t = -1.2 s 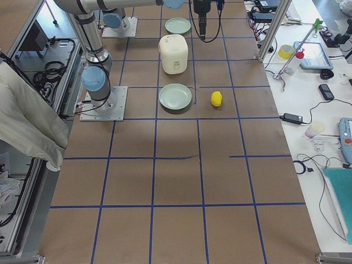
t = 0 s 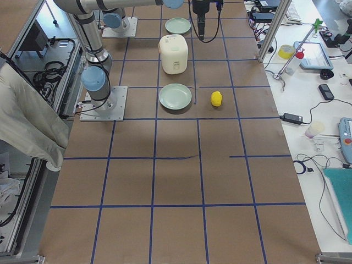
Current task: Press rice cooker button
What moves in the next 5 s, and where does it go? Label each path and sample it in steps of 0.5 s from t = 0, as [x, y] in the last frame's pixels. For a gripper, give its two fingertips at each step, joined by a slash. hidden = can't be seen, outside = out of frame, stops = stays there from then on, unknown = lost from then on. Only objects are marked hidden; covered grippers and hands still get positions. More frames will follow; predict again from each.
black robot gripper: [200, 40]/[202, 40] [200, 40]/[202, 40] [199, 40]/[201, 40] [196, 41]/[198, 41] [189, 42]/[191, 42] [179, 45]/[181, 45] [174, 47]/[176, 47] stops

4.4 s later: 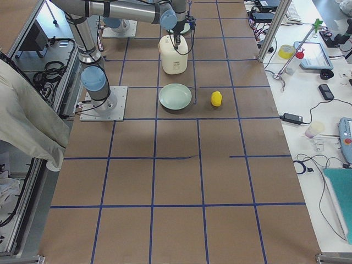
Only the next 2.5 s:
cream rice cooker lid: [173, 43] [173, 43] [173, 43] [173, 40] [172, 33] [171, 26]
black robot gripper: [175, 49]/[178, 49] [175, 49]/[177, 49] [175, 49]/[177, 49] [180, 48]/[182, 48] [190, 45]/[192, 45] [200, 42]/[202, 42]

